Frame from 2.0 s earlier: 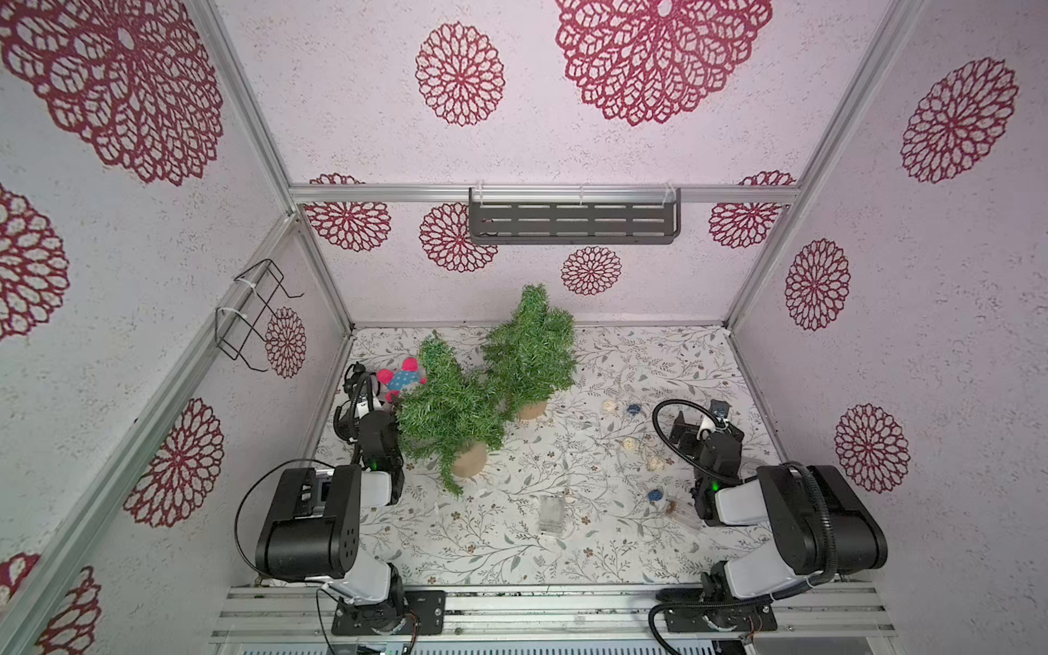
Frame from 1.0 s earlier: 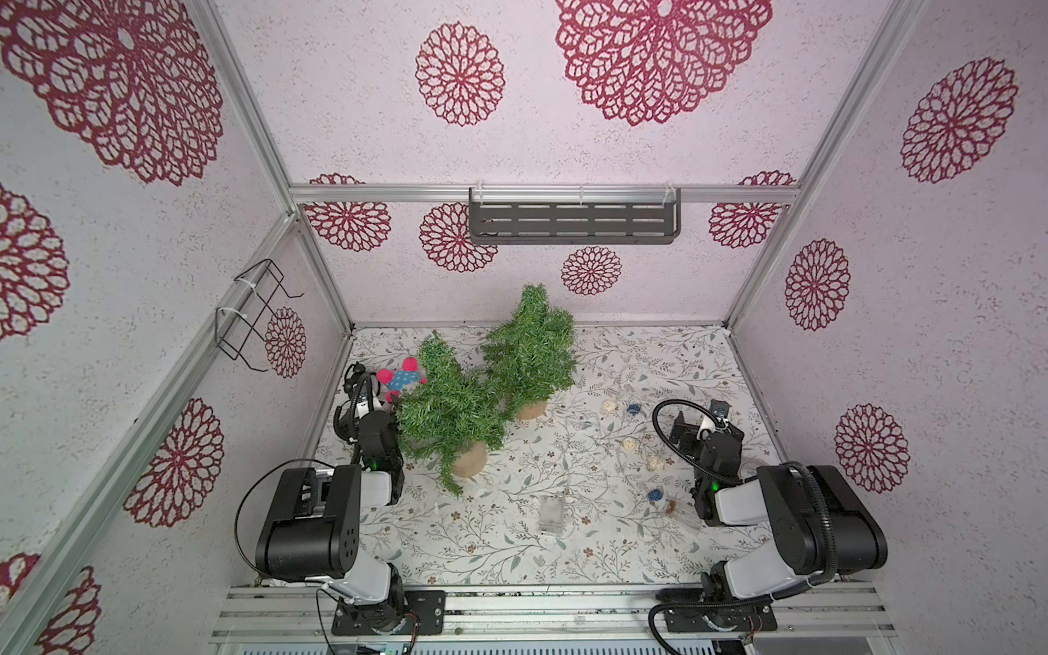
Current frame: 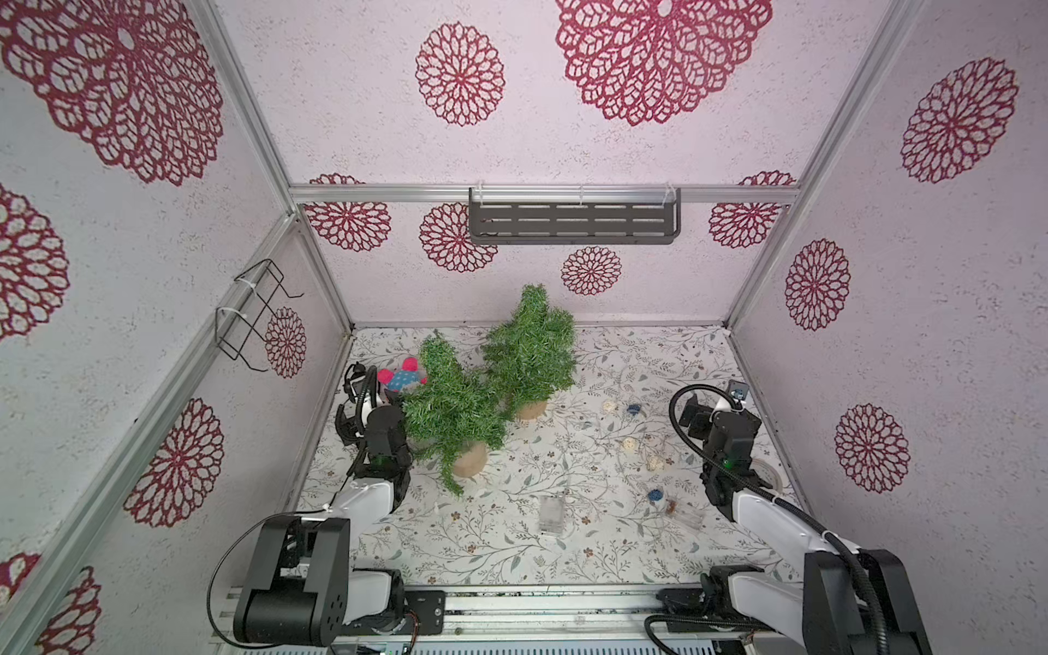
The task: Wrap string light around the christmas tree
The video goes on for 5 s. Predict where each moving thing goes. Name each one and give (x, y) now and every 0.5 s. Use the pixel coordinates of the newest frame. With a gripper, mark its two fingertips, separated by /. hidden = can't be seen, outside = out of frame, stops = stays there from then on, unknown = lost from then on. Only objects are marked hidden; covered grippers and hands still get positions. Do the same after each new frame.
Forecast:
small green christmas tree: (449, 414) (452, 413) (447, 414) (447, 414) (447, 414) (447, 414) (447, 414) (448, 414) (450, 413) (478, 406) (496, 399)
small green christmas tree: (529, 352) (529, 352) (529, 352) (529, 352) (529, 352) (529, 351) (529, 344) (529, 327) stops
robot's left gripper: (343, 412)/(385, 393) (326, 432)/(366, 403) (321, 426)/(366, 396) (367, 399)/(415, 389) (410, 378)/(458, 383) (410, 365)/(458, 372) (413, 365)/(461, 373) (415, 368)/(462, 377) (440, 361)/(467, 368) (477, 345)/(484, 347) (503, 339)/(509, 342)
robot's right gripper: (695, 397)/(739, 409) (666, 403)/(695, 415) (605, 419)/(631, 424) (583, 428)/(609, 432) (548, 428)/(569, 427) (524, 422)/(533, 424) (518, 405)/(527, 408) (524, 382)/(534, 386) (523, 390)/(539, 396) (548, 394)/(567, 399) (581, 404)/(602, 409)

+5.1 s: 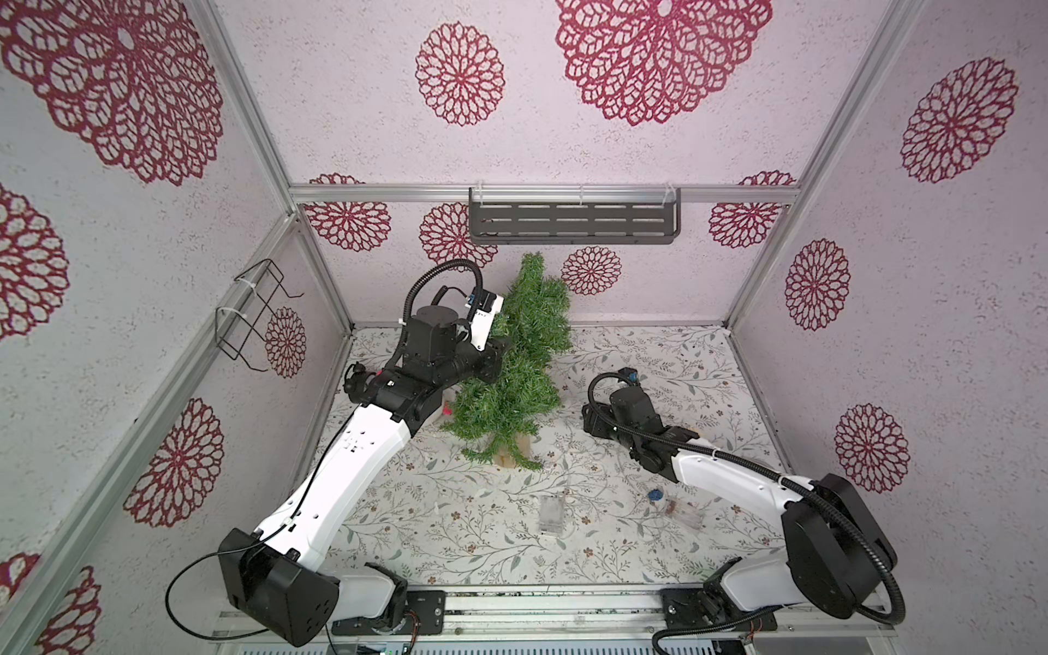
string light with clear battery box: (560, 478) (560, 478) (560, 478) (560, 478) (560, 478) (560, 478) (560, 475) (599, 447) (612, 432) (621, 418) (626, 412)
robot's left gripper: (506, 338)/(511, 341) (497, 332)/(521, 344) (477, 330)/(512, 348) (439, 359)/(478, 372) (459, 408)/(492, 423) (500, 444)/(531, 462) (514, 451)/(544, 469) (551, 470)/(580, 495) (567, 481)/(592, 505) (587, 465)/(610, 484) (579, 459)/(603, 475)
robot's right gripper: (585, 410)/(608, 414) (581, 433)/(613, 436) (558, 419)/(590, 416) (576, 409)/(580, 408) (598, 364)/(606, 363) (570, 421)/(597, 417) (574, 412)/(575, 412) (660, 351)/(660, 351) (669, 327)/(669, 327) (669, 316)/(669, 316) (674, 313)/(674, 313)

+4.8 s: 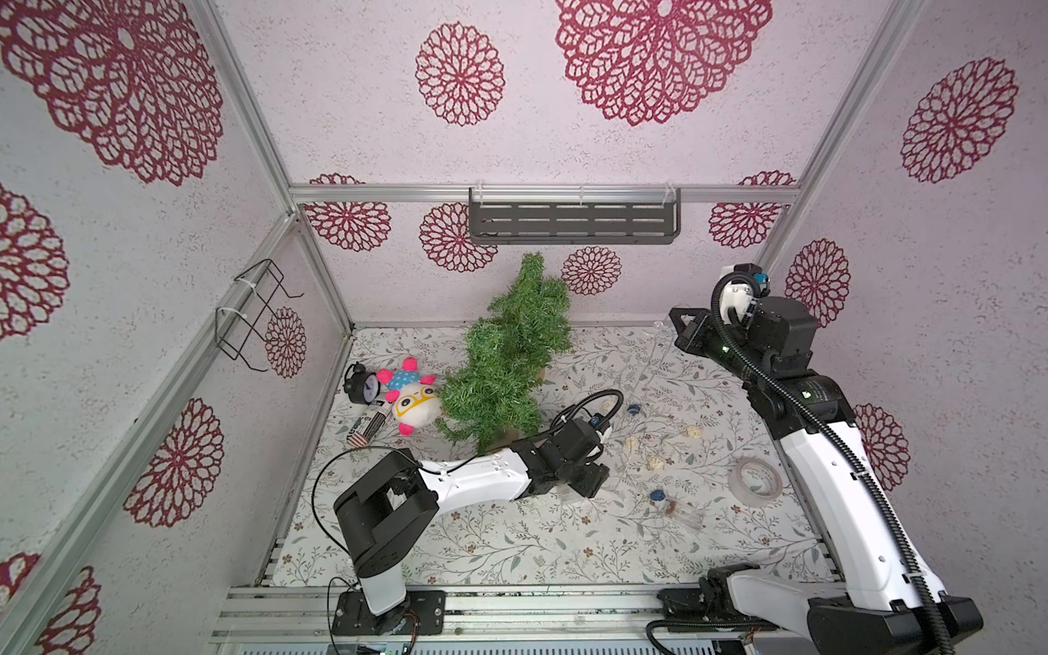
string light with clear battery box: (624, 413) (629, 409) (629, 409) (627, 410) (609, 406) (576, 402) (549, 397) (524, 391) (498, 375) (495, 343) (478, 326)
robot's left gripper: (583, 460)/(605, 476) (596, 442)/(617, 455) (608, 450)/(610, 450) (598, 449)/(599, 450) (568, 461)/(569, 462) (529, 470)/(530, 471) (509, 479)/(510, 480) (477, 462)/(479, 463) (444, 434)/(446, 435) (438, 380)/(439, 381) (413, 354)/(415, 355)
robot's right gripper: (673, 312)/(673, 312) (677, 312)/(677, 313) (678, 316)/(678, 316) (679, 315)/(679, 315) (659, 311)/(659, 311) (609, 310)/(609, 310) (595, 292)/(595, 292) (587, 280)/(587, 280) (572, 270)/(572, 270) (570, 222)/(570, 222) (558, 226)/(559, 226)

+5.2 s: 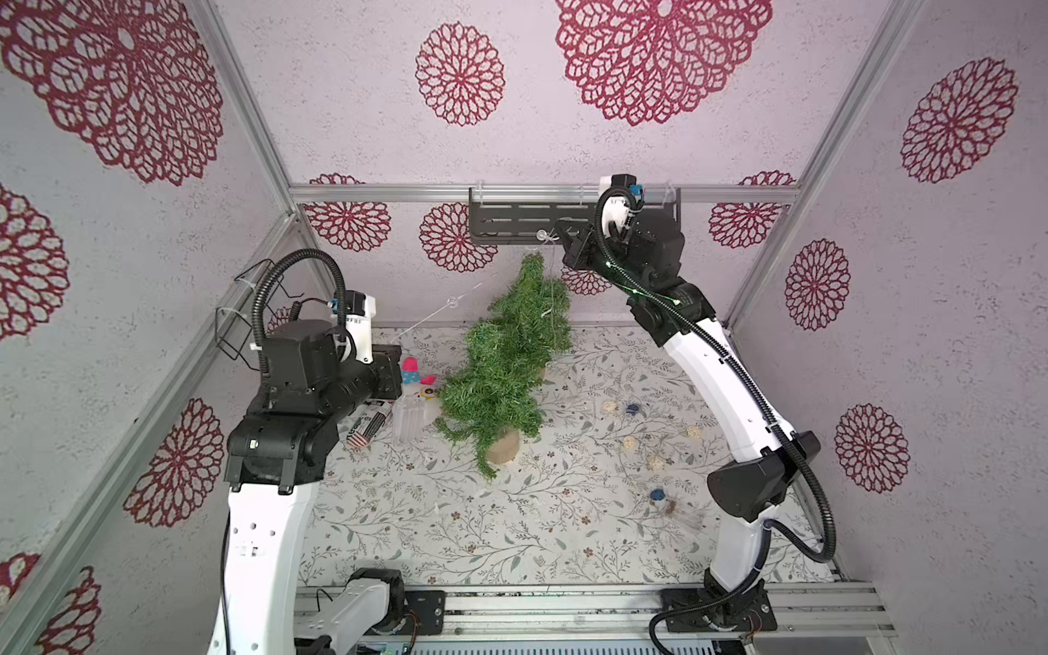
string light with clear battery box: (470, 319) (490, 357) (492, 375) (496, 383) (504, 390) (519, 396) (527, 399) stops
robot's left gripper: (398, 350)/(400, 350) (417, 394)/(419, 394) (435, 423)/(436, 423) (450, 422)/(457, 420) (433, 431)/(450, 429) (492, 453)/(518, 465) (545, 436)/(576, 456) (536, 430)/(570, 447) (537, 438)/(569, 454) (546, 422)/(567, 431) (541, 424)/(569, 436)
robot's right gripper: (559, 223)/(559, 223) (531, 288)/(532, 288) (547, 302)/(547, 302) (577, 330)/(577, 330) (576, 366)/(576, 366) (574, 383)/(574, 383) (564, 387)/(565, 387) (555, 390)/(555, 390) stops

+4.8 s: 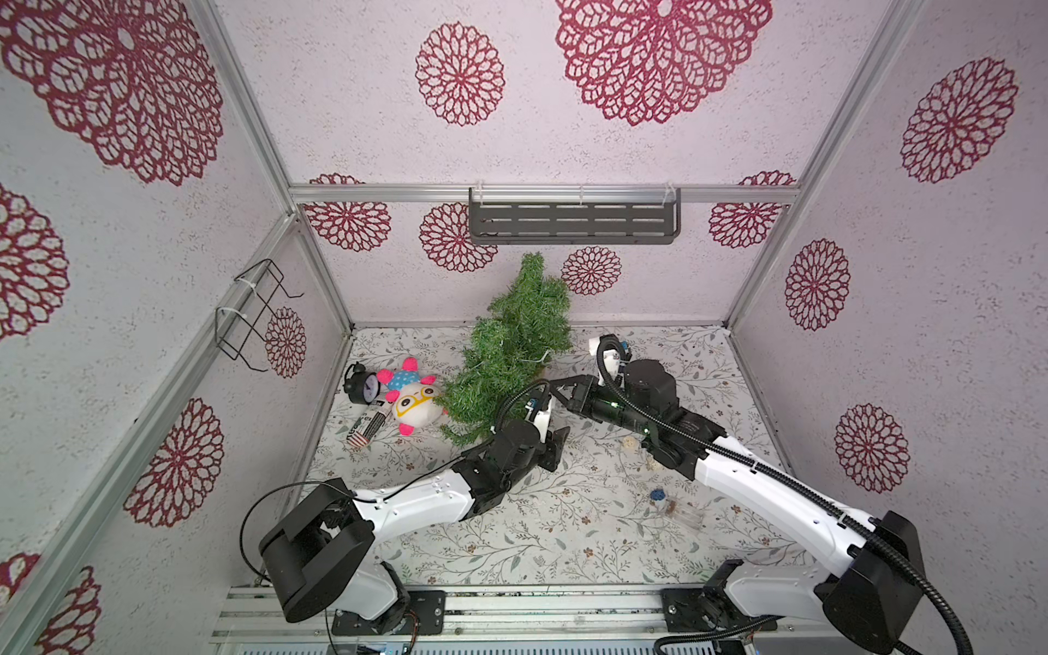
robot's left gripper: (548, 422)/(567, 429) (526, 428)/(559, 443) (539, 414)/(568, 430) (562, 412)/(569, 415) (574, 425)/(575, 425) (578, 423)/(579, 424) (574, 427)/(583, 429) (549, 431)/(574, 442) (548, 444)/(576, 462) (549, 444)/(578, 467) (553, 430)/(579, 451)
robot's right gripper: (548, 385)/(548, 386) (553, 388)/(553, 388) (553, 392)/(553, 392) (554, 393)/(554, 393) (583, 383)/(594, 389) (567, 469)/(583, 455) (560, 439)/(563, 437) (568, 422)/(569, 422) (567, 410)/(567, 410) (569, 395)/(569, 395) (567, 391)/(567, 391)

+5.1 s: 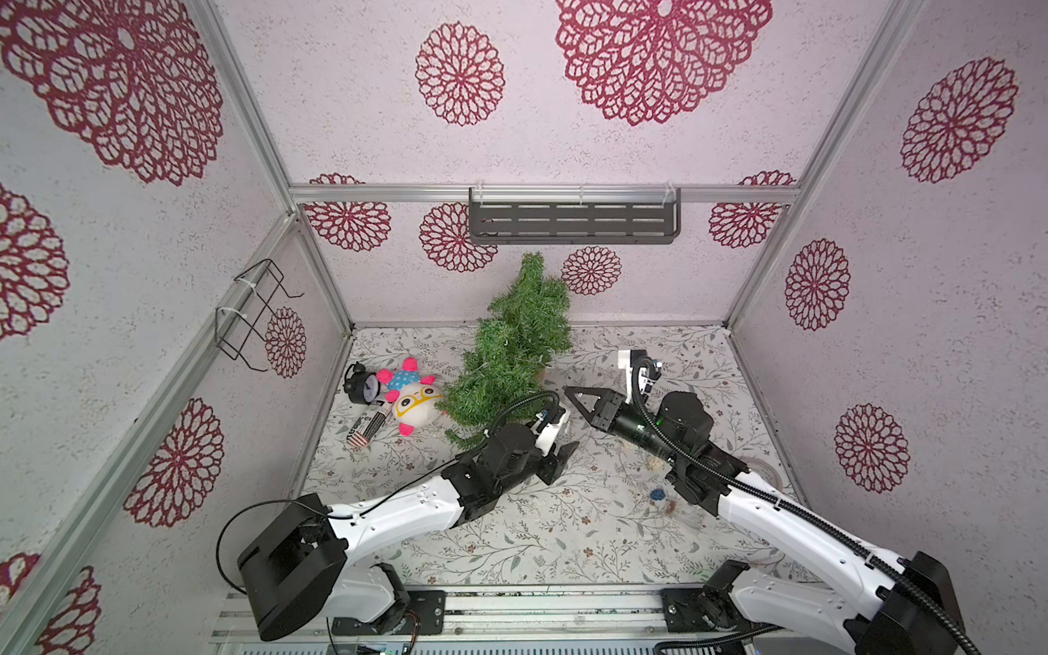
robot's left gripper: (558, 429)/(578, 445) (568, 440)/(569, 441) (545, 443)/(569, 463) (561, 419)/(584, 437) (573, 435)/(575, 436) (571, 444)/(572, 445) (574, 449)/(575, 449) (570, 435)/(572, 435) (573, 429)/(574, 429) (548, 414)/(572, 424) (548, 439)/(578, 463)
robot's right gripper: (567, 390)/(567, 390) (577, 373)/(577, 373) (574, 382)/(574, 382) (564, 385)/(564, 386) (571, 378)/(571, 378) (584, 406)/(599, 409) (561, 465)/(575, 451) (556, 470)/(567, 455) (553, 455)/(562, 447) (571, 425)/(571, 425) (587, 390)/(587, 390)

